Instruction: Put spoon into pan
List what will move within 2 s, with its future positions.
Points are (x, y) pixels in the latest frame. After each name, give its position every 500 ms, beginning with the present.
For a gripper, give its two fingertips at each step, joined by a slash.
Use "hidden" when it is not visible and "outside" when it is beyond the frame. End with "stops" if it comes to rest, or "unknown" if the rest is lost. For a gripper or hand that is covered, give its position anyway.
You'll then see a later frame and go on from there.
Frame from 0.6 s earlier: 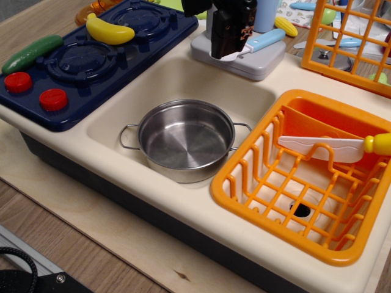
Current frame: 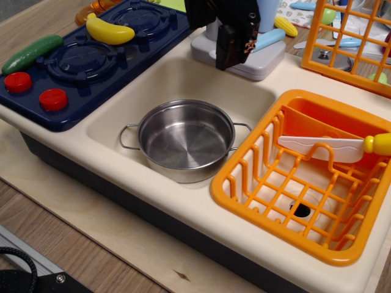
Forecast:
white spoon with blue handle: (251, 46) (252, 47) (254, 52) (257, 58) (260, 63)
black robot gripper: (221, 68)/(193, 28) (220, 80)/(194, 42) (221, 89)/(197, 57) (221, 97)/(200, 73) (222, 106)/(202, 89)

